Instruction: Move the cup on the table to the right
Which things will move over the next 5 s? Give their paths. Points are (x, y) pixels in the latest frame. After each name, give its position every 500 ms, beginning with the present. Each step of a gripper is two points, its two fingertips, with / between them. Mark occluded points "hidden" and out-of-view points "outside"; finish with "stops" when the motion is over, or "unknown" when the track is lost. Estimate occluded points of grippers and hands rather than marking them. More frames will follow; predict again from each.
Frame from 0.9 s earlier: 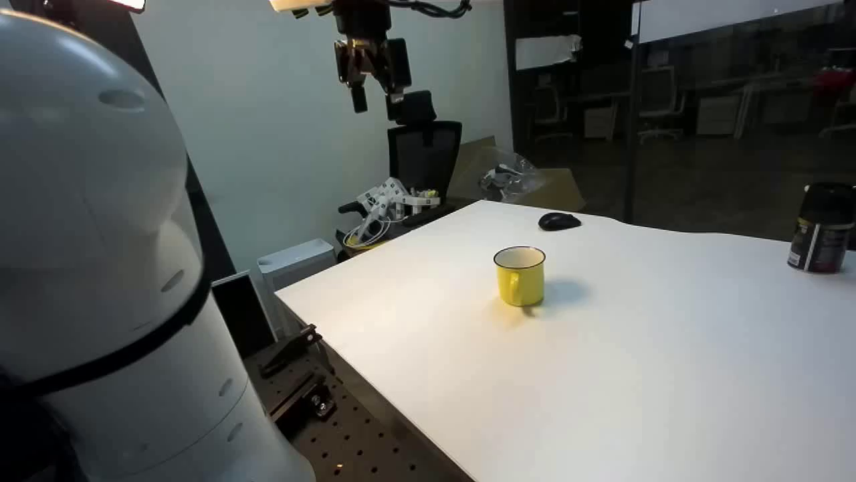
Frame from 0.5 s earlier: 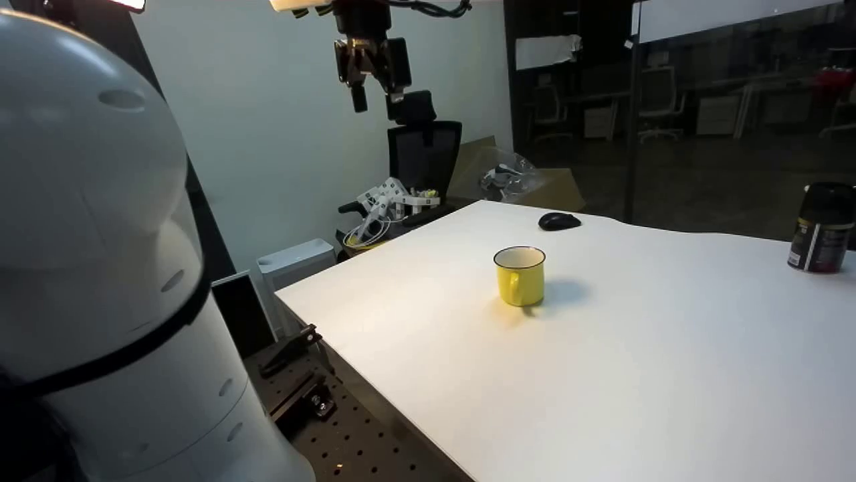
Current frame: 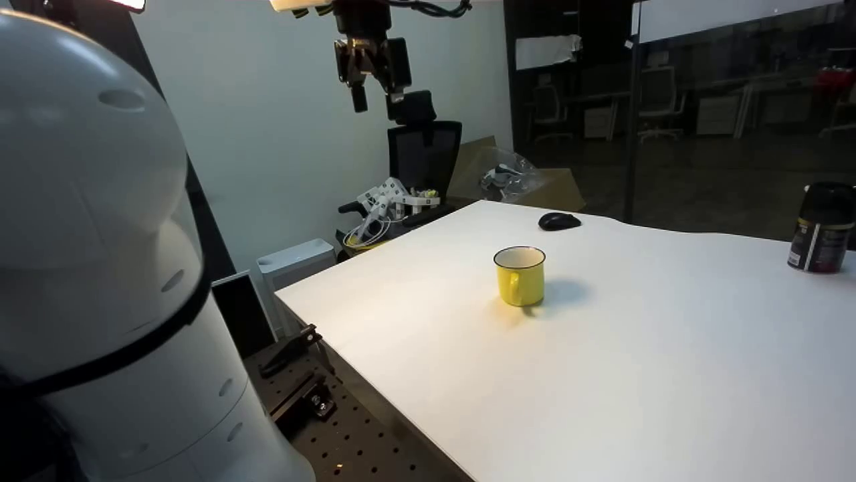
robot gripper: (361, 110)/(396, 118) (416, 116)/(452, 115) (458, 148)/(493, 150) (483, 169)/(518, 174) (507, 194)/(548, 201) (531, 222)/(579, 228) (539, 233)/(587, 233) (533, 239)/(577, 237) (518, 245)/(564, 242) (520, 254)/(565, 252) (522, 263)/(566, 262)

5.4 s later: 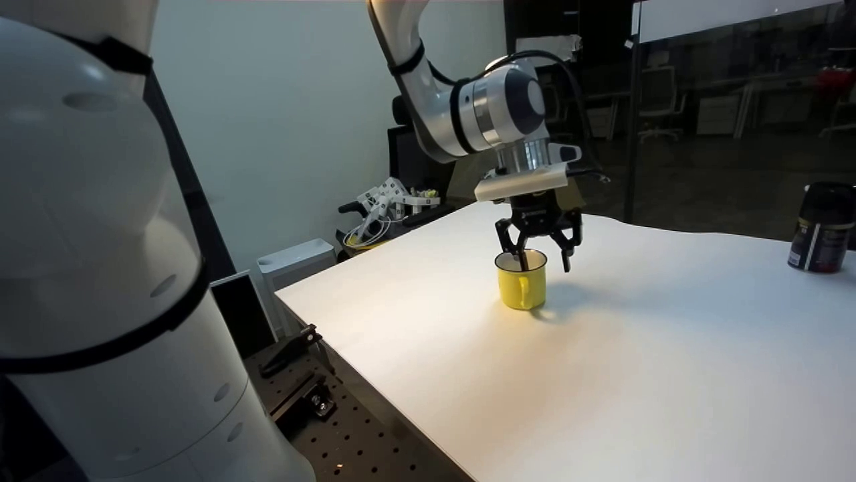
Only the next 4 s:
yellow mug: (522, 280) (524, 285) (523, 284) (524, 284) (534, 288) (576, 309) (598, 315) (614, 317) (630, 320)
robot gripper: (524, 270)/(567, 270) (539, 273)/(555, 275) (540, 270)/(548, 272) (541, 271)/(549, 272) (552, 276)/(562, 277) (598, 300)/(609, 305) (616, 306)/(634, 314) (628, 306)/(654, 318) (639, 307)/(674, 322)

